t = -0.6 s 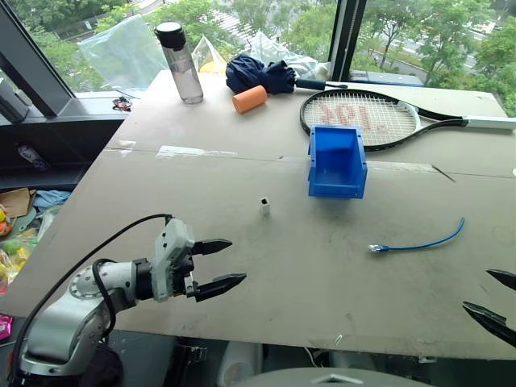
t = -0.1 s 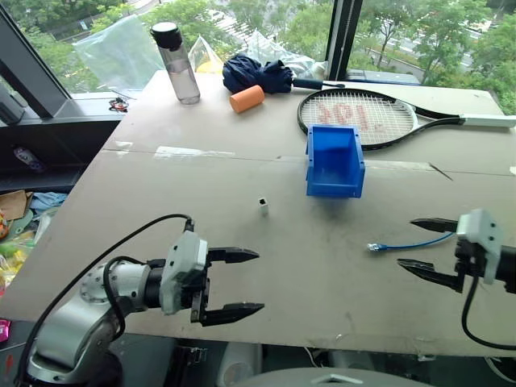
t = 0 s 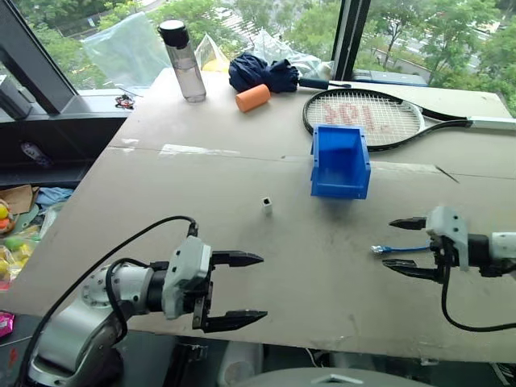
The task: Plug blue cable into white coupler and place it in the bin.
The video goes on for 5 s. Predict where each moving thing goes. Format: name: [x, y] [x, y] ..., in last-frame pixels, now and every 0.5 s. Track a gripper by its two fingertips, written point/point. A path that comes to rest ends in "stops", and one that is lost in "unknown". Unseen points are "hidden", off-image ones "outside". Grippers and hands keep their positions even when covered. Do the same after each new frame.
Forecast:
blue cable: [422, 245] [398, 241] [373, 237] [360, 235] [353, 235] [363, 218] [381, 193] [400, 189] [420, 188] [419, 186] [404, 176]
white coupler: [264, 206] [268, 206] [271, 206] [272, 206] hidden hidden hidden hidden [265, 206] [274, 209] [290, 218]
left gripper: [264, 260]/[268, 313] [270, 241]/[276, 288] [276, 223]/[284, 264] [291, 220]/[298, 250] [304, 229]/[306, 241] [321, 227]/[322, 231] [332, 213]/[334, 216] [315, 201]/[322, 213] [267, 187]/[285, 211] [254, 197]/[273, 217] [286, 213]/[295, 228]
right gripper: [389, 223]/[381, 262] [360, 222]/[355, 255] [331, 221]/[328, 249] [338, 238]/[332, 263] [370, 250]/[353, 273] [361, 229]/[345, 242] [338, 199]/[332, 204] [345, 196]/[341, 200] [360, 196]/[357, 200] [358, 202]/[354, 206] [341, 206]/[337, 212]

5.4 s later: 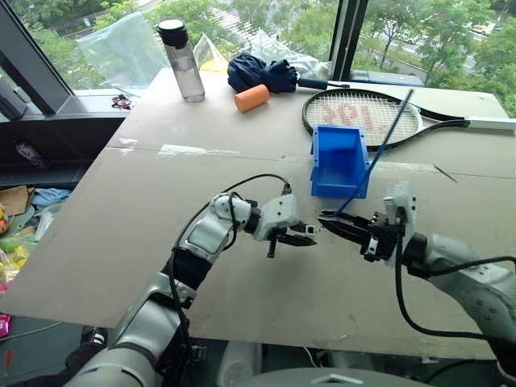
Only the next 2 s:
blue cable: [373, 164] [337, 169] [329, 177] [318, 181] [392, 84]
white coupler: [310, 231] [310, 238] [310, 241] [314, 241] [337, 166]
left gripper: [314, 230]/[317, 243] [314, 235]/[316, 248] [313, 239]/[315, 252] [319, 231]/[319, 252] [274, 198]/[293, 231]
right gripper: [322, 211]/[318, 218] [310, 220]/[306, 227] [309, 227]/[306, 235] [306, 229]/[303, 237] [343, 143]/[339, 148]

